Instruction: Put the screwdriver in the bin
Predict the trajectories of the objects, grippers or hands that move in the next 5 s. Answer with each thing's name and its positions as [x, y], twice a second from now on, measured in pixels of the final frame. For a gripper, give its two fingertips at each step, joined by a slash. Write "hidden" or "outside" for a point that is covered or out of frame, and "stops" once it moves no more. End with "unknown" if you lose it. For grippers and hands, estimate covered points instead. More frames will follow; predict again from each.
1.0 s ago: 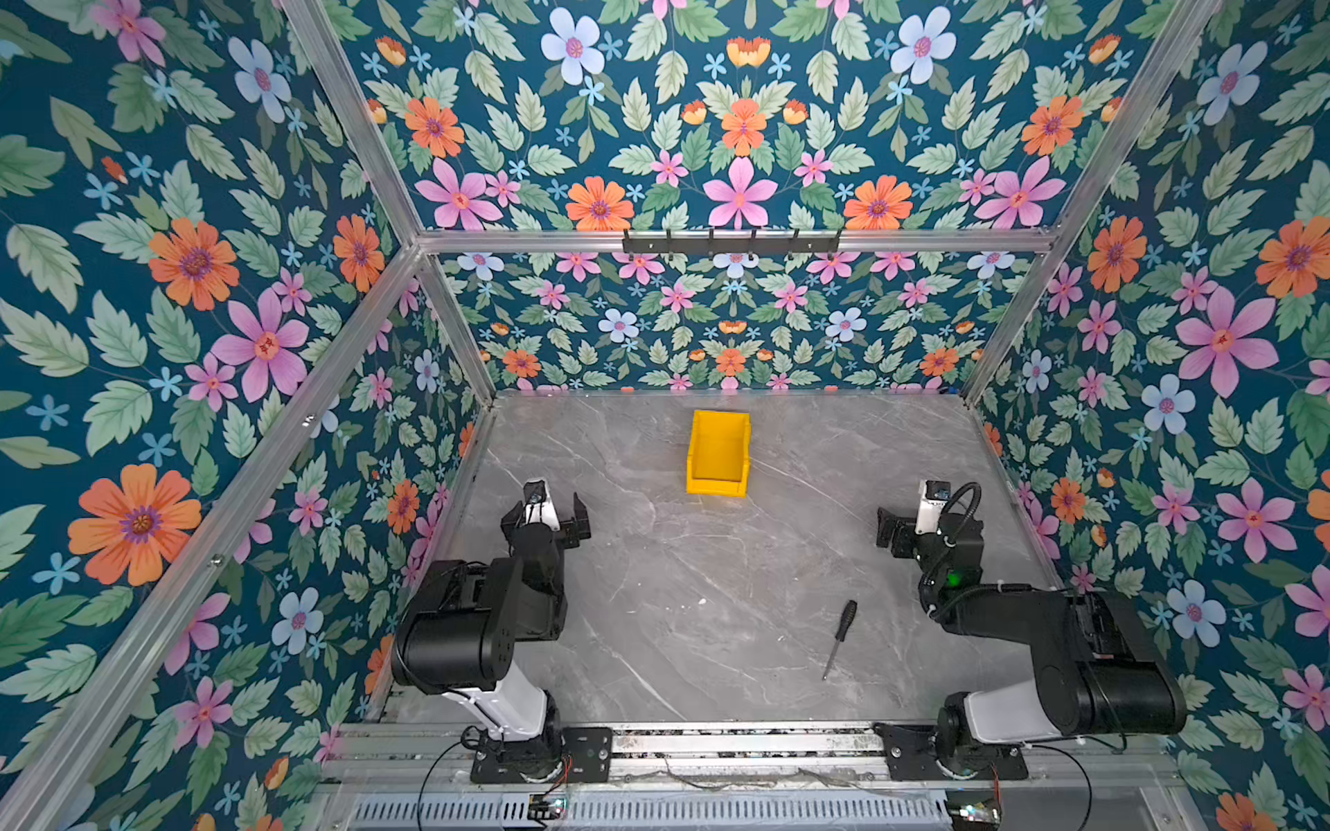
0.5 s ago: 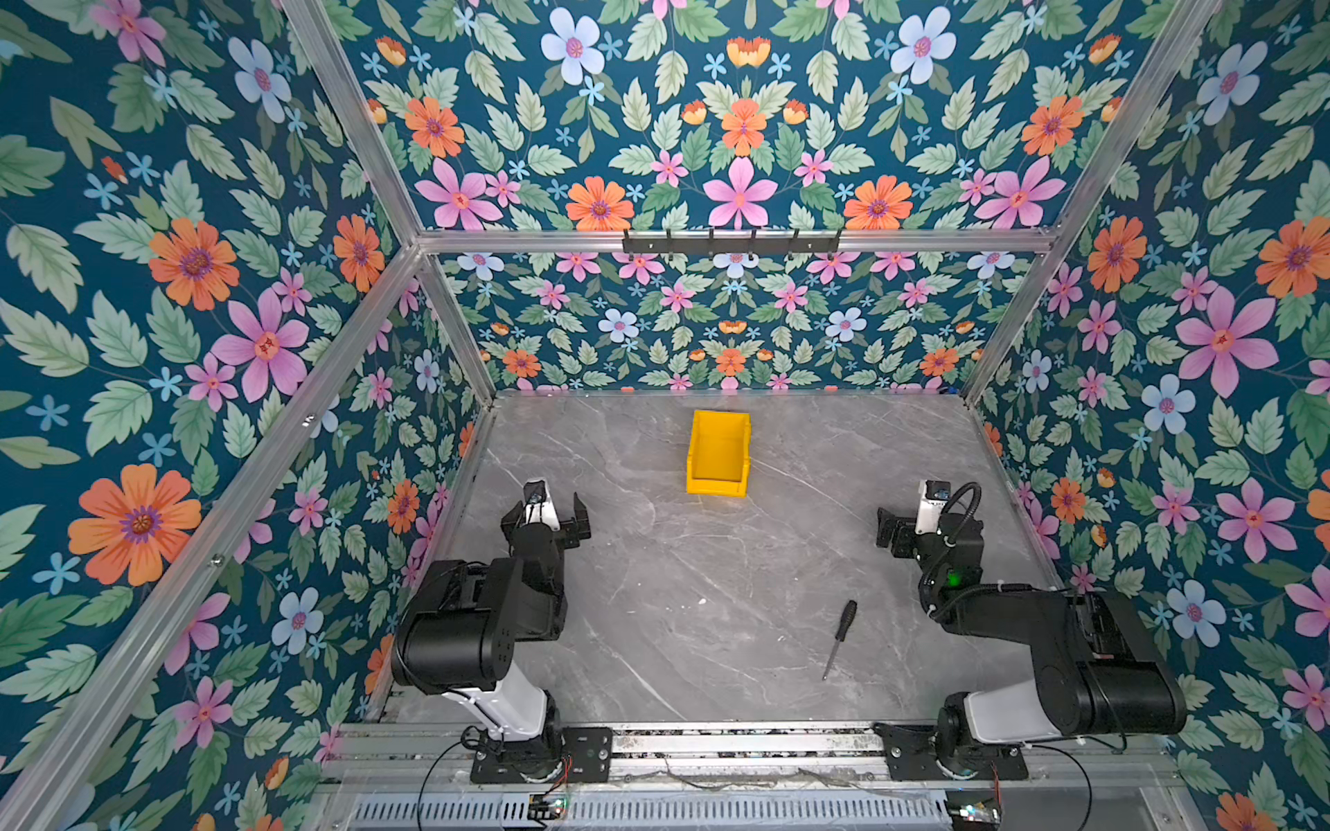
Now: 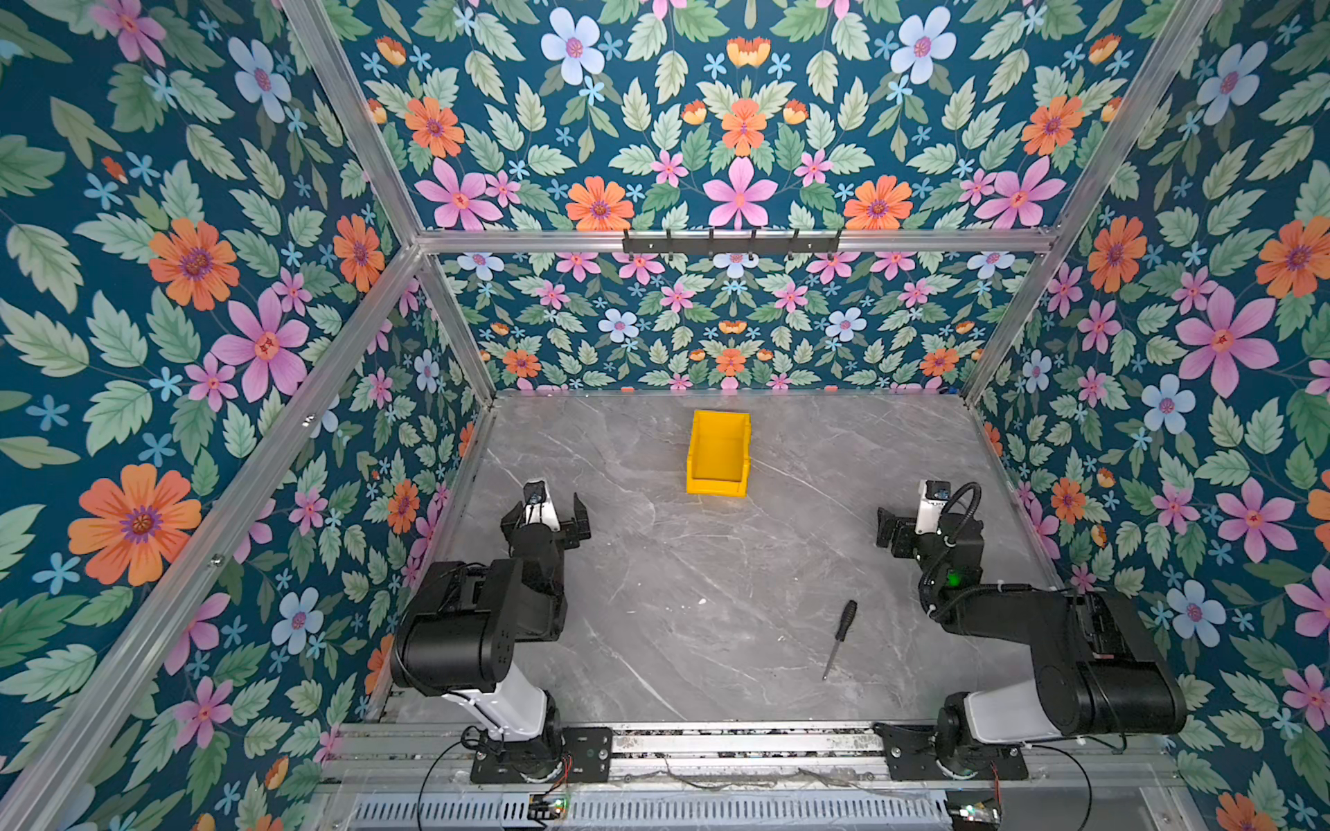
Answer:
black-handled screwdriver: [839, 634] [839, 634] [839, 634] [839, 634] [839, 634] [839, 634] [839, 634] [846, 635] [839, 617] [819, 569] [792, 517]
left gripper: [519, 501]/[576, 492] [540, 476]/[596, 476] [615, 470]/[655, 497] [659, 509]/[684, 551] [673, 540]/[694, 586] [677, 550]/[694, 595] [681, 559]/[694, 605] [682, 561]/[694, 607] [681, 556]/[695, 601] [680, 541]/[700, 585] [668, 527]/[694, 567]
right gripper: [879, 509]/[931, 509] [885, 486]/[937, 486] [856, 505]/[904, 501] [835, 559]/[873, 540] [842, 602]/[875, 588] [841, 605]/[869, 598] [840, 608]/[864, 609] [842, 610]/[856, 612] [835, 593]/[849, 595] [816, 547]/[829, 549] [790, 497]/[802, 499]

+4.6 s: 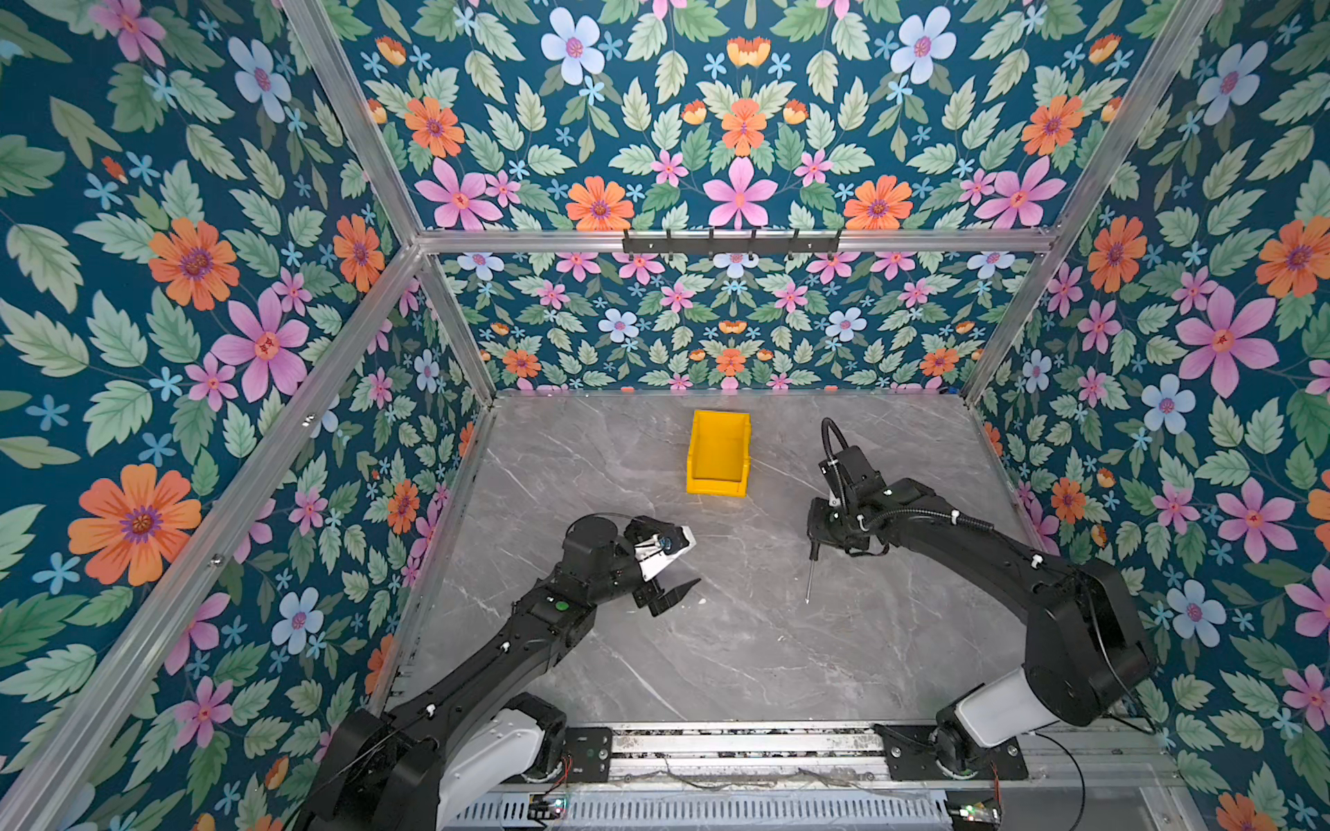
black-handled screwdriver: [812, 555] [784, 503] [756, 451] [736, 439] [727, 438] [720, 446] stops
left gripper: [679, 536]/[700, 580] [664, 524]/[691, 563] [648, 511]/[682, 546] [647, 514]/[678, 550] [646, 516]/[678, 552] [645, 517]/[676, 553] [638, 506]/[675, 539] [609, 492]/[659, 515] [558, 500]/[615, 507] [533, 508]/[590, 505] [527, 507]/[583, 501]
right gripper: [811, 534]/[823, 536] [782, 483]/[795, 485] [754, 432]/[767, 434] [734, 424]/[747, 426] [724, 425]/[737, 427] [720, 425]/[739, 428] [726, 419]/[756, 421] [760, 432]/[802, 428] [830, 470]/[880, 467] [876, 495]/[928, 497] [894, 505]/[945, 512]

